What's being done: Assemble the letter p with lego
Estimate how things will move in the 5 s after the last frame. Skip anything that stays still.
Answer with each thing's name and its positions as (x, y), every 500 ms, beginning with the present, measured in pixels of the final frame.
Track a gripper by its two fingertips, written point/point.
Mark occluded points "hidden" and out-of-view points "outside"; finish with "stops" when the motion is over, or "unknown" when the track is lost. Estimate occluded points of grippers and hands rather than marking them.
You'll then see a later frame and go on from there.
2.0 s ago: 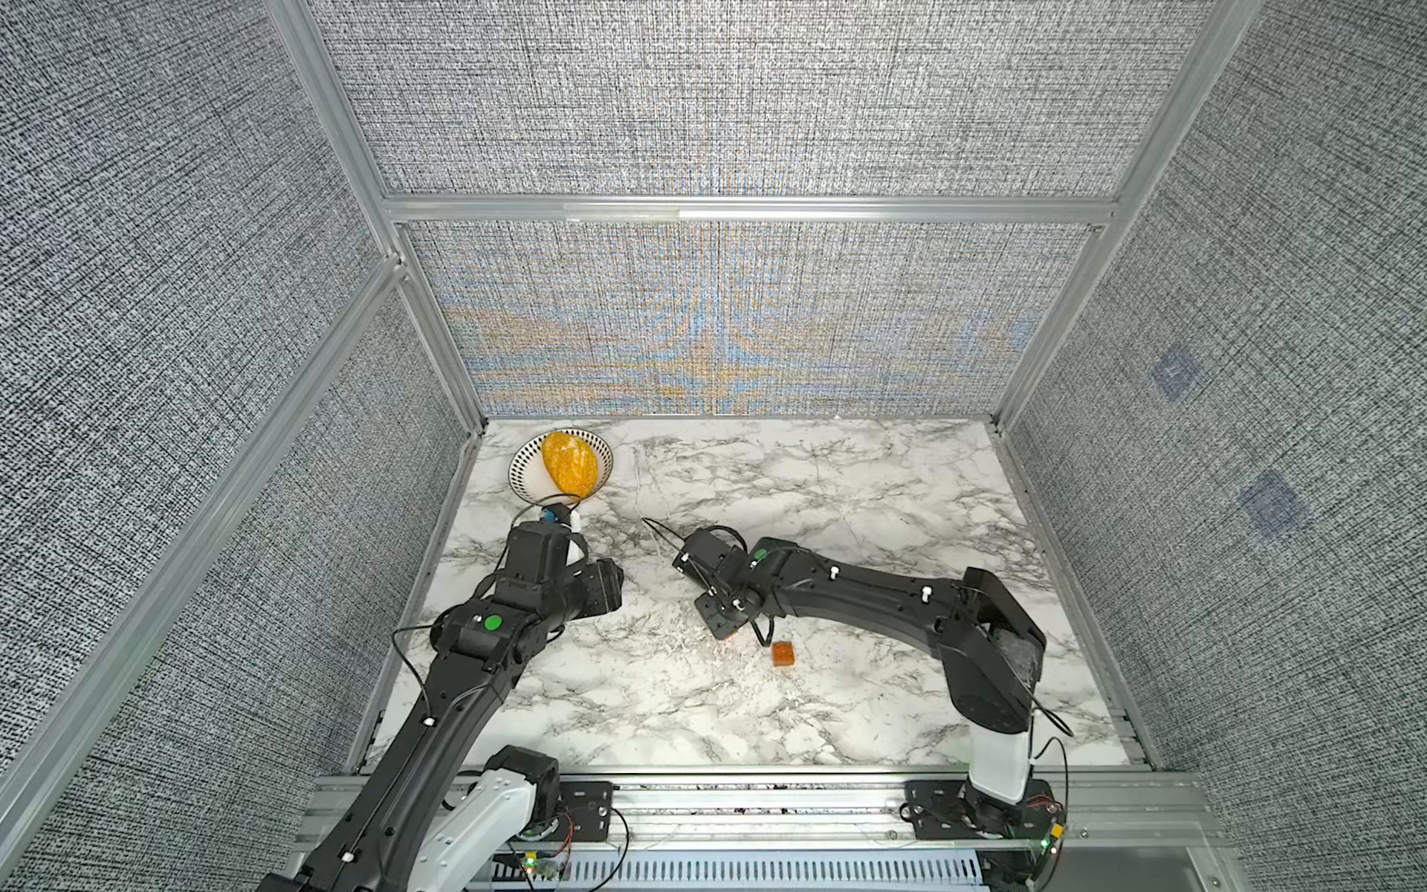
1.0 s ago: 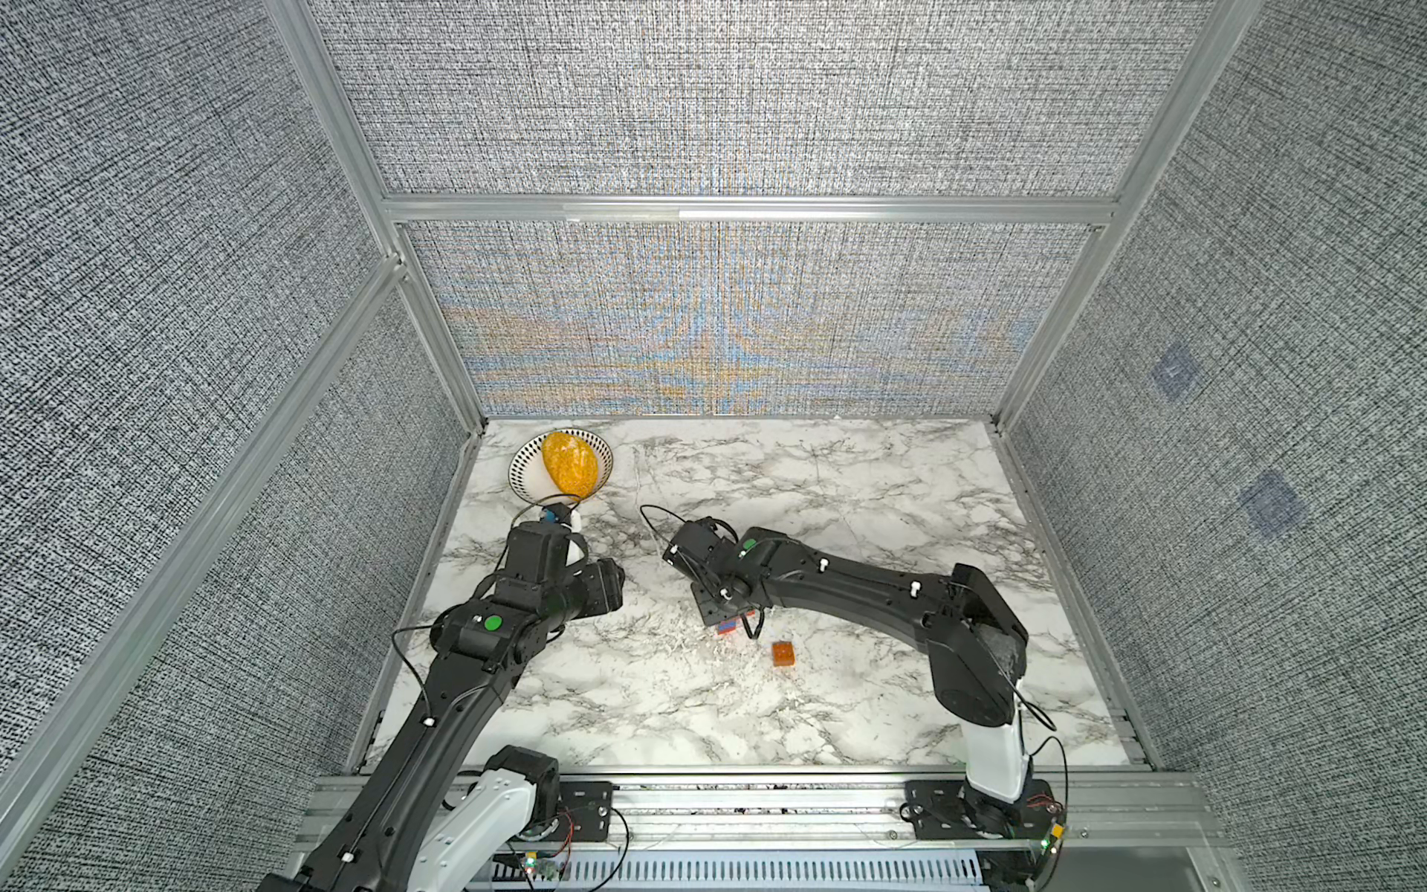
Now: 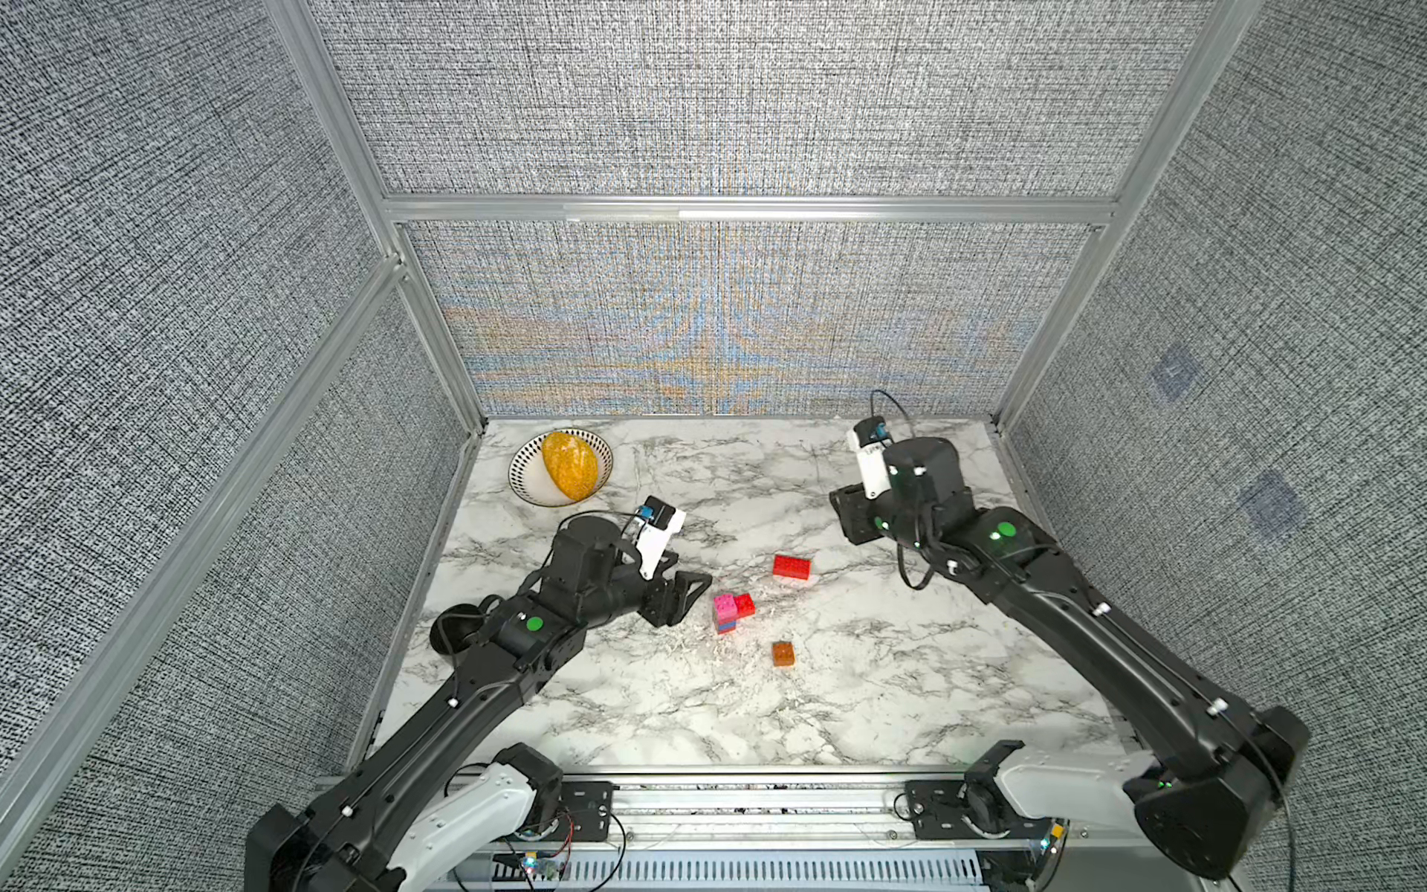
left gripper: (691, 604)/(711, 580) (713, 638)/(728, 621) (709, 630)/(722, 611) (707, 623)/(718, 602) (707, 619)/(715, 595) (715, 616)/(718, 592) stops
right gripper: (849, 542)/(836, 504) (879, 546)/(860, 500) (882, 543)/(862, 496) (880, 540)/(861, 494) (879, 538)/(861, 493) (873, 537)/(856, 493) (871, 537)/(853, 496) (869, 537)/(851, 498) (864, 542)/(846, 505) (857, 552)/(839, 518) (849, 562)/(831, 530)

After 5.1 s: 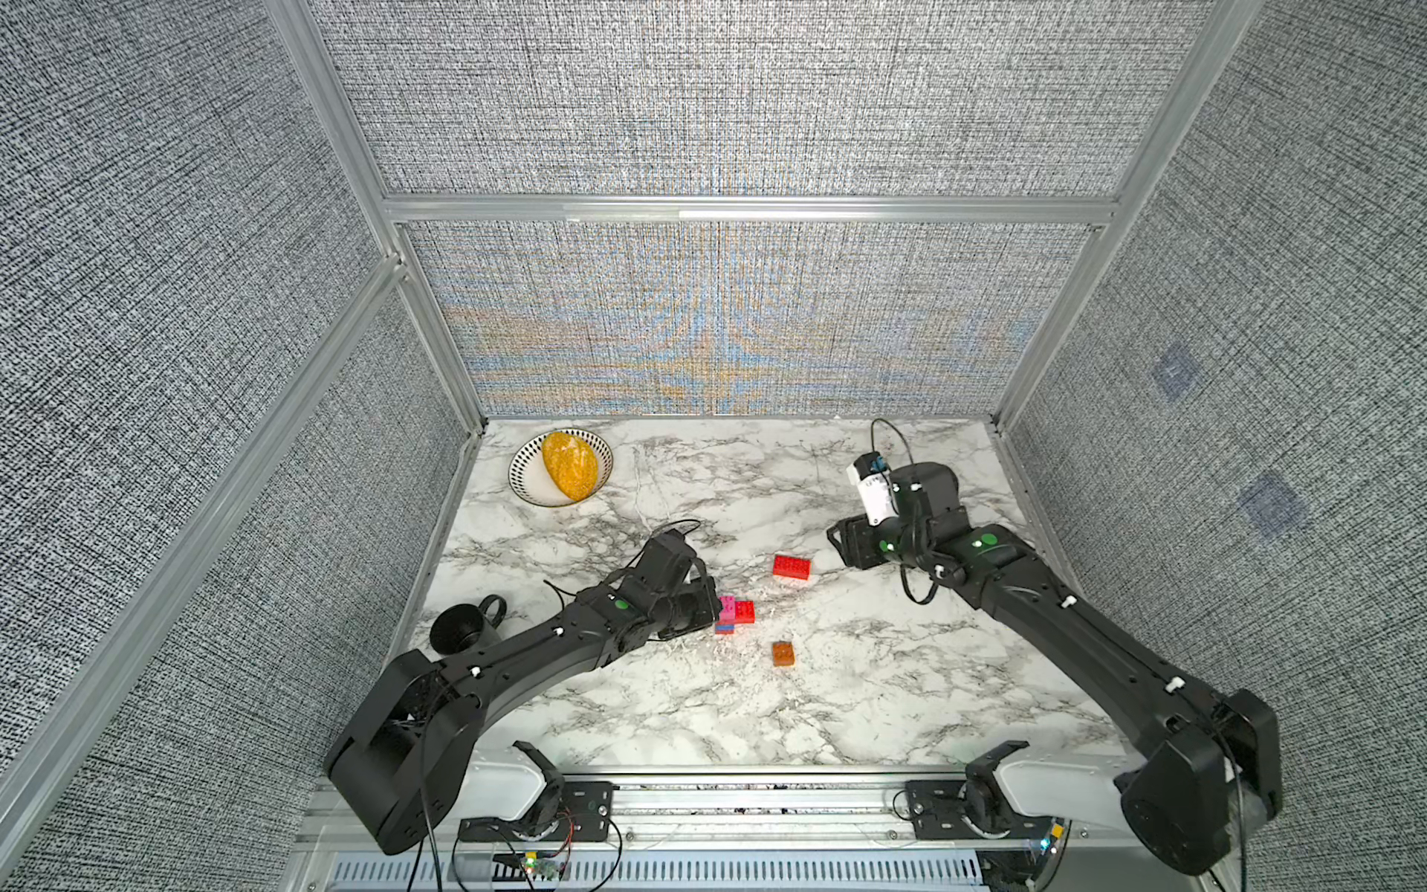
right gripper: (847, 564)/(830, 533) (809, 640)/(800, 613) (780, 665)/(776, 638) (779, 666)/(777, 642) (779, 662)/(776, 642) (774, 646)/(771, 626) (767, 622)/(765, 602) (759, 620)/(757, 600) stops

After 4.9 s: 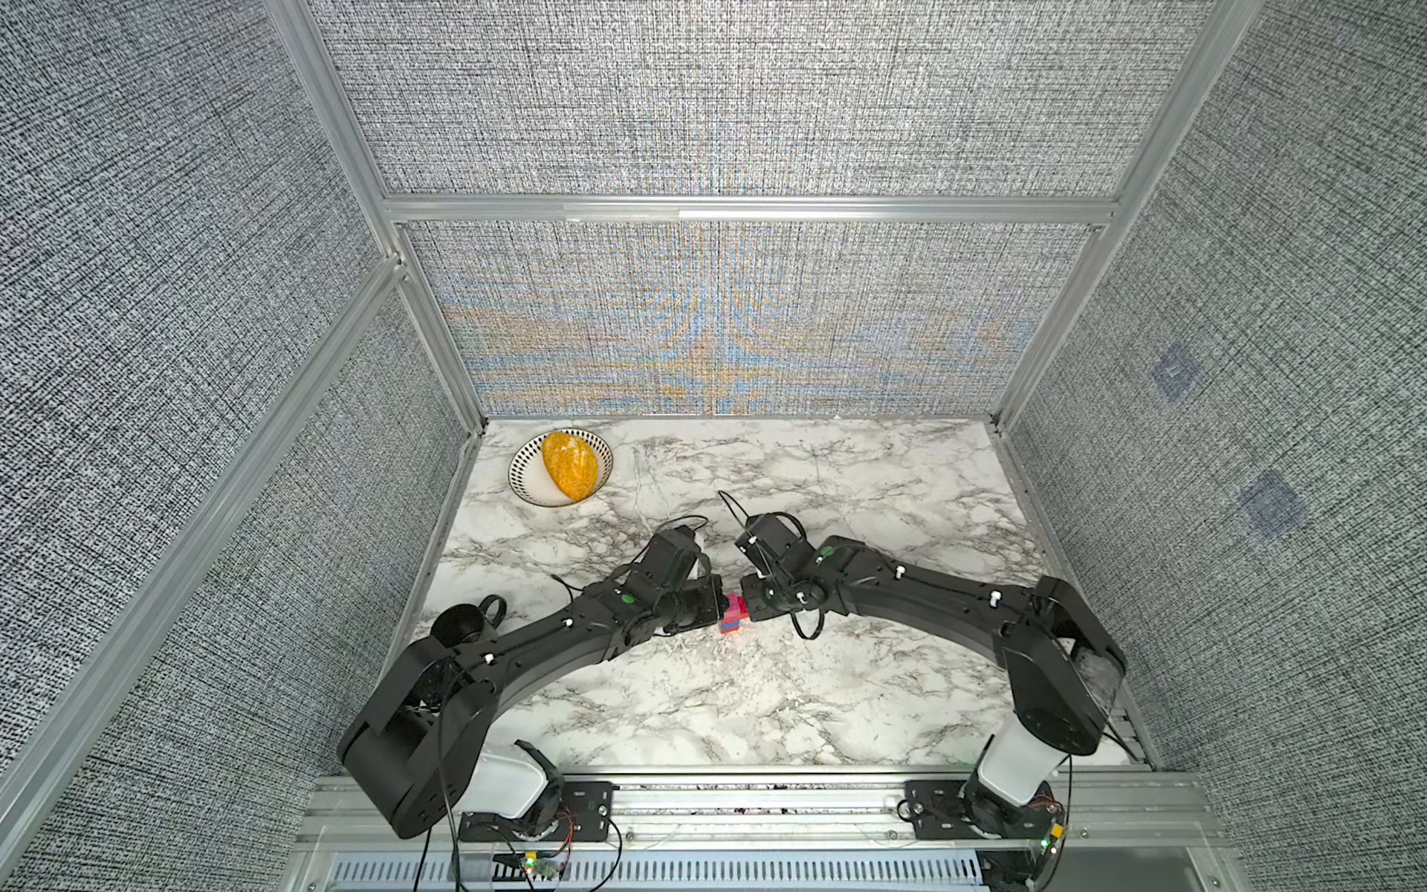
left gripper: (725, 615)/(727, 598) (725, 617)/(725, 599) (725, 618)/(725, 600) (725, 618)/(725, 600) (725, 618)/(725, 600) (725, 618)/(725, 600) (725, 618)/(725, 600) (724, 618)/(725, 597) (722, 617)/(725, 592) (714, 613)/(719, 586) (680, 602)/(690, 575)
right gripper: (754, 618)/(749, 598) (754, 614)/(747, 594) (754, 612)/(746, 592) (754, 610)/(745, 590) (754, 609)/(745, 589) (754, 609)/(745, 587) (755, 600)/(745, 574) (800, 578)/(788, 551) (836, 578)/(817, 553) (831, 585)/(812, 560) (804, 577)/(800, 552)

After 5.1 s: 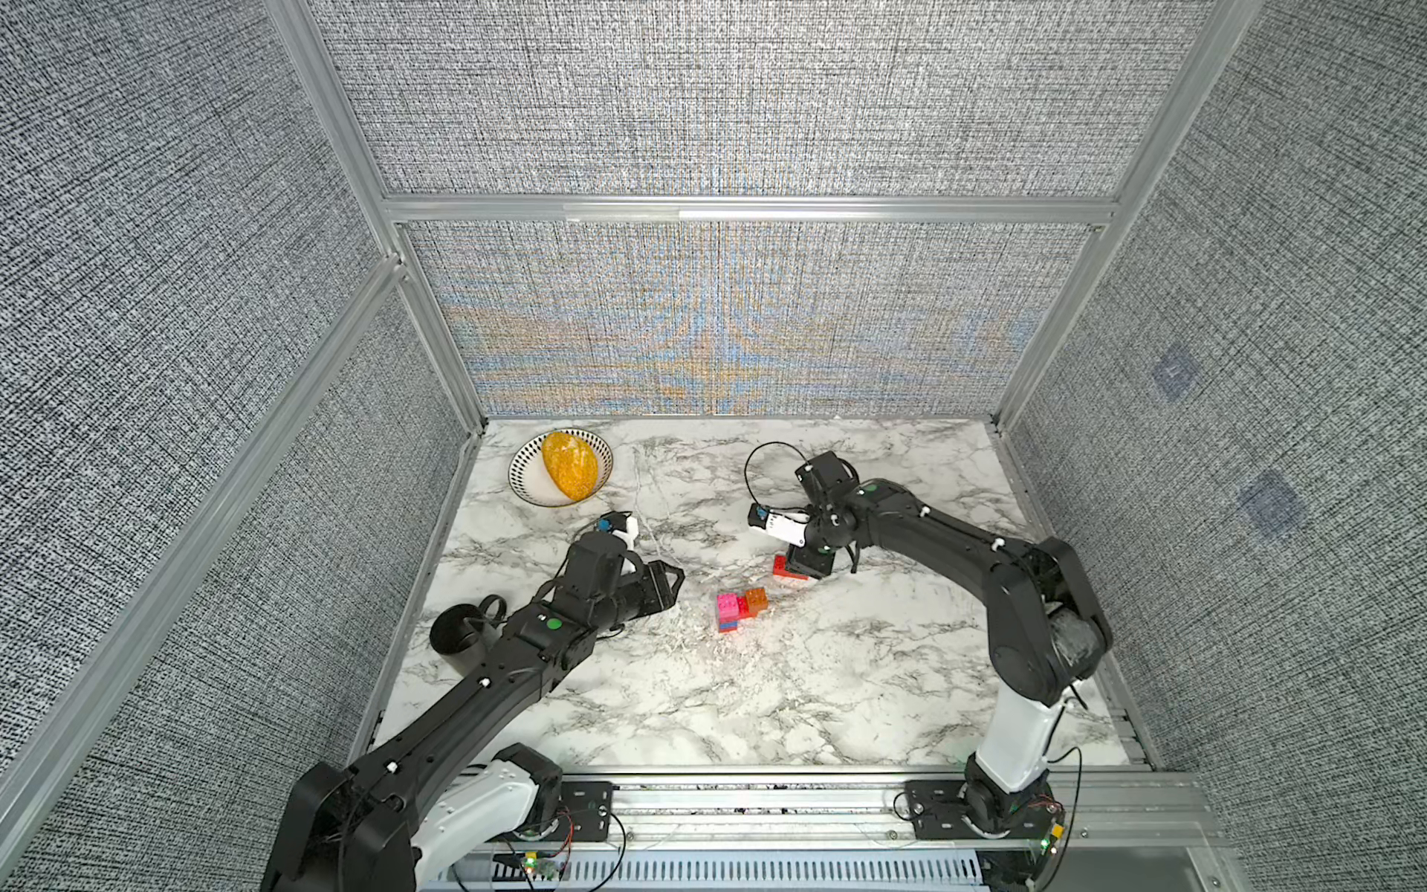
small orange lego brick: (756, 600) (756, 600) (756, 600) (756, 600) (756, 600) (756, 600) (756, 600) (756, 603) (759, 610) (764, 620) (768, 629)
long red lego brick: (792, 566) (792, 566) (792, 566) (792, 566) (789, 556) (771, 561) (750, 584) (738, 596) stops
right gripper: (798, 575)/(798, 551) (791, 579)/(795, 553) (789, 578)/(794, 555) (789, 576)/(794, 557) (789, 566)/(793, 547) (776, 571)/(774, 551) (756, 591)/(751, 572) (747, 600)/(740, 584) stops

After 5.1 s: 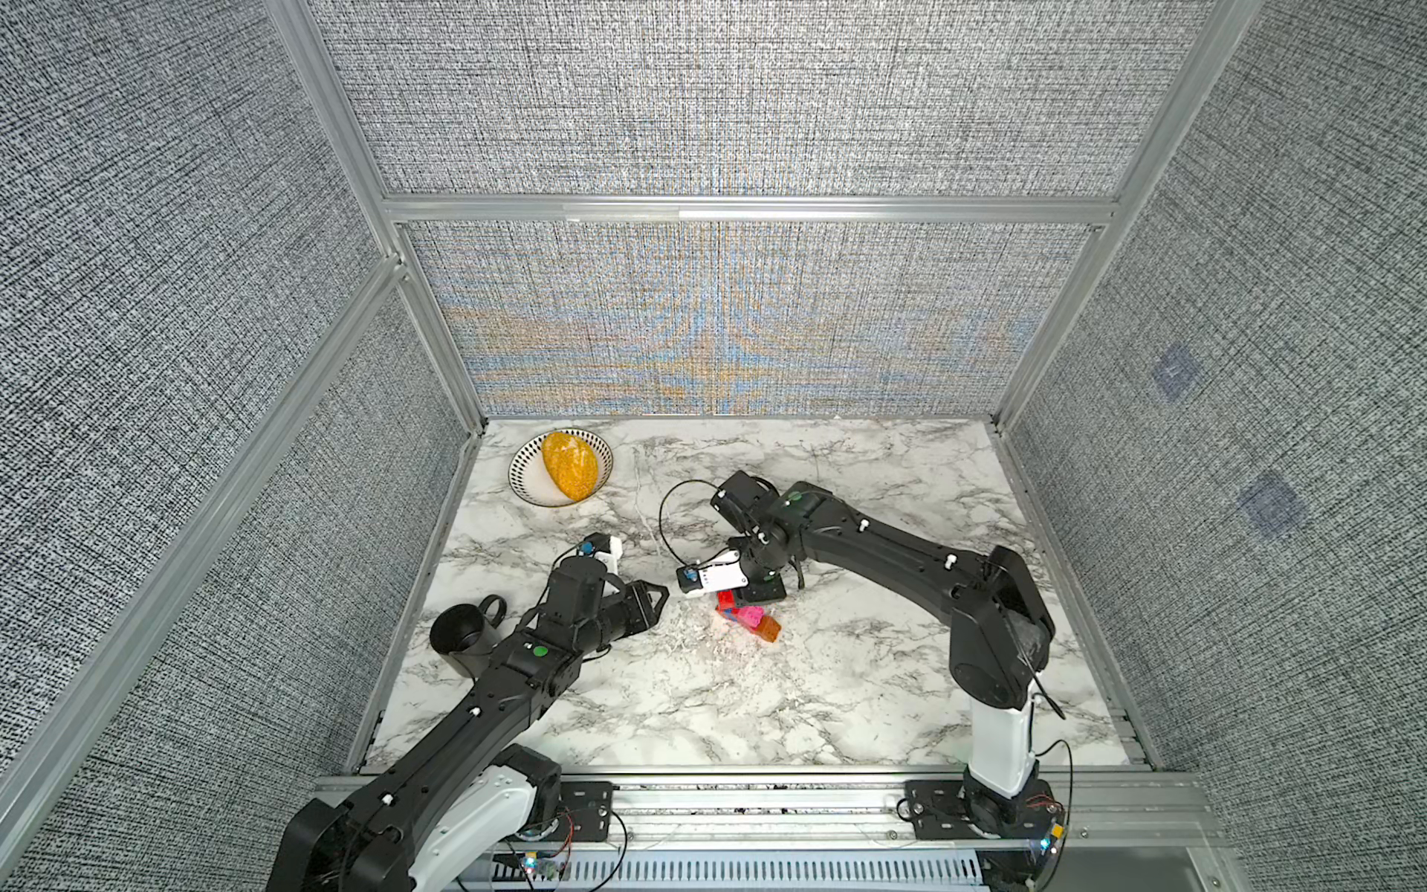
pink, blue and red lego assembly: (747, 615) (746, 610) (745, 609) (745, 609) (745, 609) (745, 609) (747, 610) (750, 615) (765, 615) (780, 615) (785, 614)
small orange lego brick: (769, 631) (767, 631) (767, 631) (767, 631) (767, 631) (767, 631) (768, 630) (775, 625) (795, 618) (814, 611) (817, 608)
long red lego brick: (734, 598) (766, 575) (814, 536) (835, 517) (841, 513) (844, 511) (843, 513) (844, 512) (851, 506) (858, 500) (845, 527)
left gripper: (656, 618)/(667, 591) (684, 600)/(705, 574) (718, 585)/(742, 571) (730, 591)/(751, 583) (728, 606)/(746, 592) (729, 615)/(744, 598) (734, 616)/(747, 601) (740, 621)/(750, 605) (760, 624)/(764, 606) (780, 627)/(778, 607) (786, 626)/(782, 607)
right gripper: (742, 602)/(736, 586) (773, 582)/(772, 565) (817, 546)/(824, 528) (835, 529)/(846, 510) (841, 526)/(853, 506) (844, 525)/(855, 505) (843, 526)/(854, 506) (844, 525)/(855, 505) (851, 519)/(862, 499) (858, 513)/(870, 493) (846, 540)/(857, 521)

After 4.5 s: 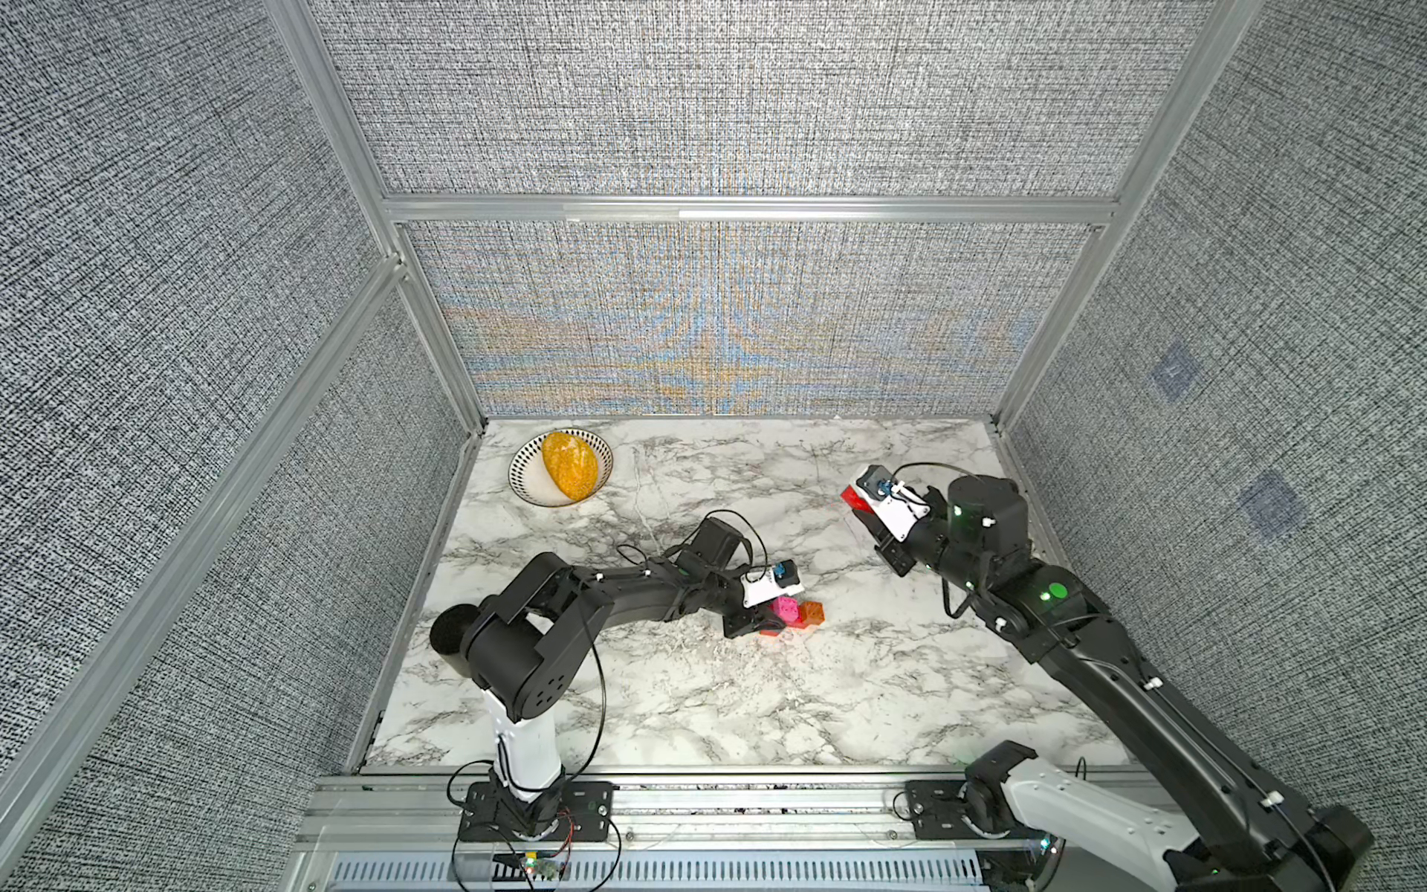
long red lego brick: (858, 500) (845, 527) (832, 555) (813, 582) (796, 599) (790, 603) (794, 604) (801, 604) (815, 586) (836, 549) hidden
right gripper: (858, 513)/(870, 493) (846, 540)/(857, 521) (834, 567)/(844, 549) (817, 595)/(821, 576) (804, 611)/(803, 591) (799, 613)/(797, 595) (803, 613)/(800, 595) (810, 613)/(807, 595) (821, 595)/(823, 578) (835, 562)/(849, 546) (838, 568)/(854, 555)

